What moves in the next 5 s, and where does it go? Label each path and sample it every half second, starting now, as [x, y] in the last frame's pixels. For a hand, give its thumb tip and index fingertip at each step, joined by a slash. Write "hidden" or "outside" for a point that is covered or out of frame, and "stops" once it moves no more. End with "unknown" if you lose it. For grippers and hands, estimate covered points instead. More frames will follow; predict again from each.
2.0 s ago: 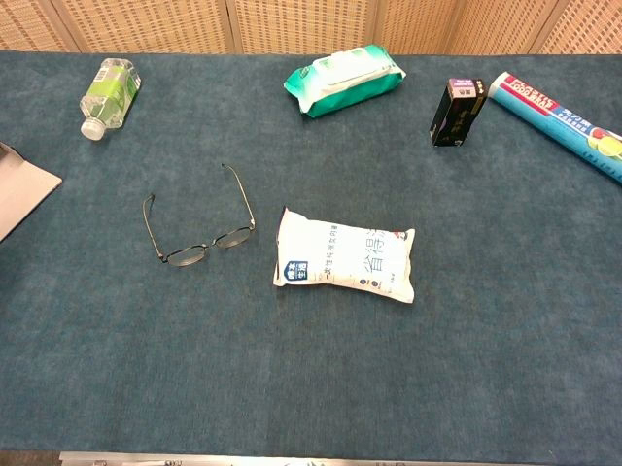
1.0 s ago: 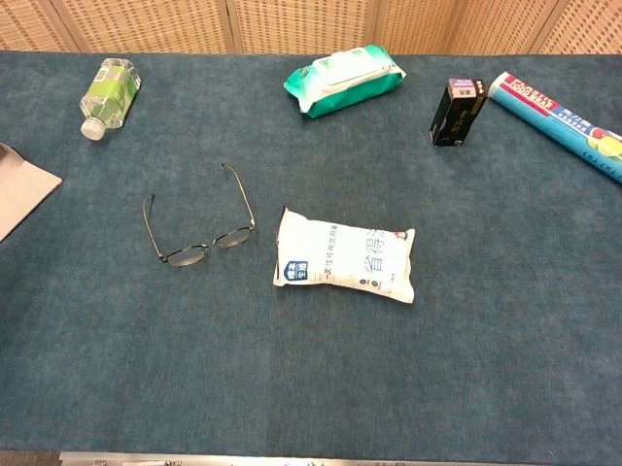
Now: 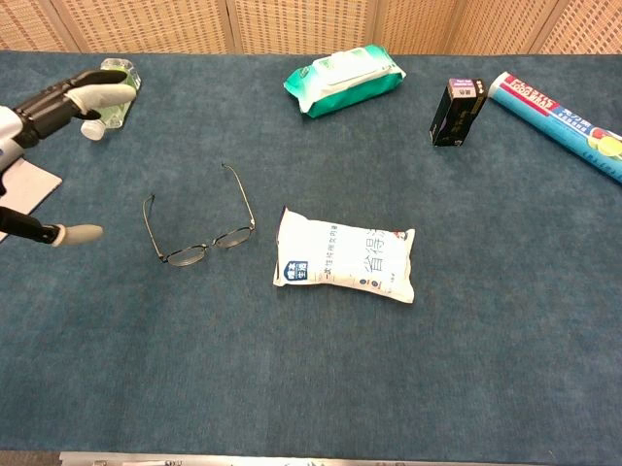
five-fingered robot hand: [101, 231]/[134, 93] [168, 246]/[206, 118] [176, 250]/[216, 140] [191, 262]/[236, 163] [204, 267]/[247, 171] [200, 260]/[242, 169] [192, 261]/[233, 172] [174, 249]/[212, 160] [151, 244]/[188, 151] [123, 232]/[172, 203] [120, 239]/[174, 210]

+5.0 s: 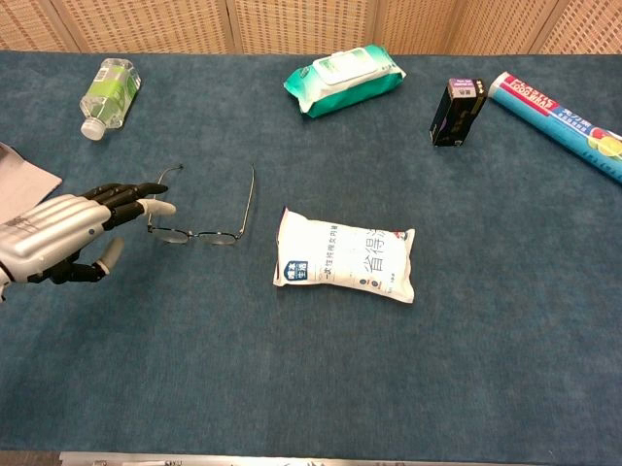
thin-framed eyeglasses: [201, 214] [201, 214] [201, 214] [201, 214] [199, 213] [189, 217] [176, 242] [179, 237] stops
five-fingered robot hand: [120, 239]/[174, 210] [129, 247]/[184, 216] [137, 248]/[191, 217] [136, 255]/[190, 226] [133, 266]/[188, 237] [126, 282]/[181, 250] [115, 293]/[172, 261] [94, 293]/[154, 259] [61, 286]/[121, 253] [43, 248]/[97, 216] [47, 199]/[88, 157]

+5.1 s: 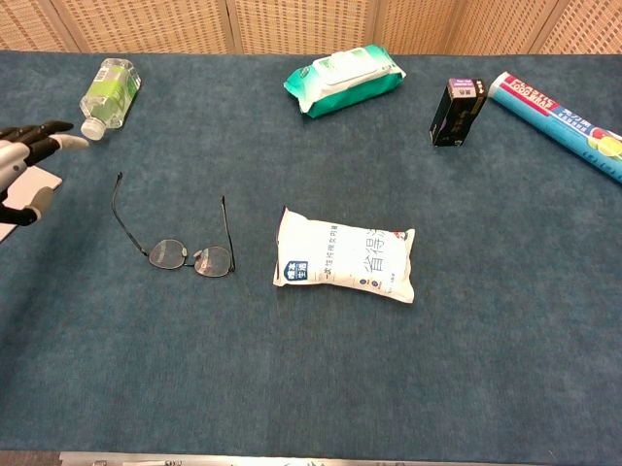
thin-framed eyeglasses: [179, 238] [179, 238] [179, 238] [185, 242] [192, 246] [200, 249] [202, 254] [204, 258] stops
five-fingered robot hand: [49, 188]/[87, 144] [79, 198]/[103, 120] [105, 201]/[131, 119] [126, 212]/[156, 130] [144, 220]/[177, 139] [163, 228]/[197, 149] [178, 241]/[213, 163] [194, 252]/[232, 178] [203, 264]/[241, 192] [213, 268]/[253, 199] [215, 264]/[251, 196]

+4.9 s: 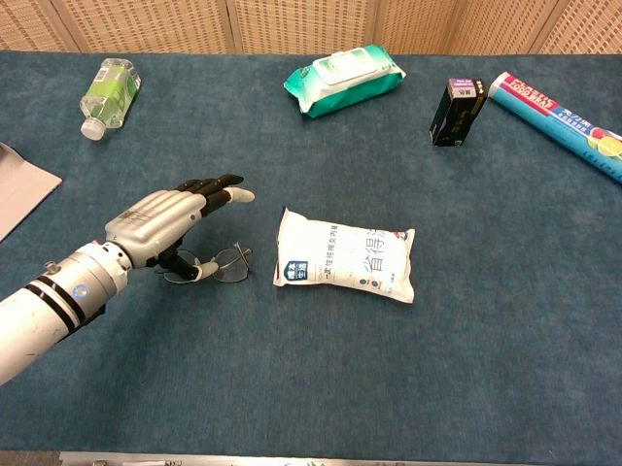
thin-framed eyeglasses: [205, 265] [209, 252] stops
five-fingered robot hand: [217, 265]/[254, 197] [206, 259]/[241, 189] [160, 235]/[191, 152] [156, 217]/[188, 111] [192, 209]/[227, 80] [231, 209]/[269, 71] [255, 210]/[295, 79] [269, 209]/[311, 82] [272, 210]/[313, 88] [269, 211]/[306, 96] [255, 214]/[288, 107]

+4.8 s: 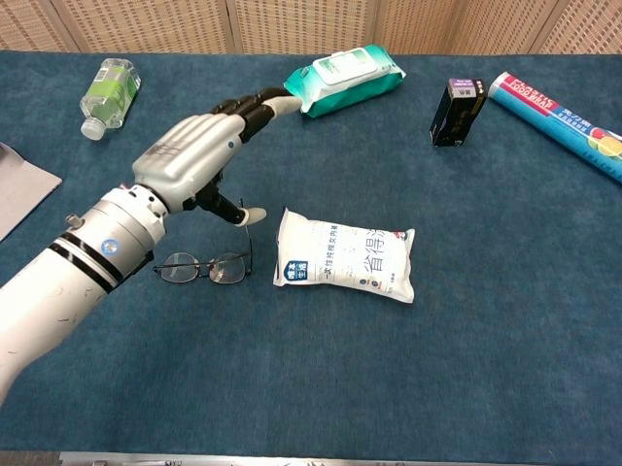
thin-framed eyeglasses: [208, 255] [207, 255] [215, 255] [222, 255] [222, 255] [222, 256] [222, 256] [222, 257] [222, 258] stops
five-fingered robot hand: [265, 213]/[300, 102] [240, 217]/[269, 115] [241, 224]/[269, 125] [242, 230]/[269, 134] [237, 230]/[266, 132] [210, 225]/[238, 121] [208, 232]/[234, 134] [214, 241]/[241, 147] [219, 247]/[247, 154] [224, 253]/[253, 163] [221, 250]/[250, 160]

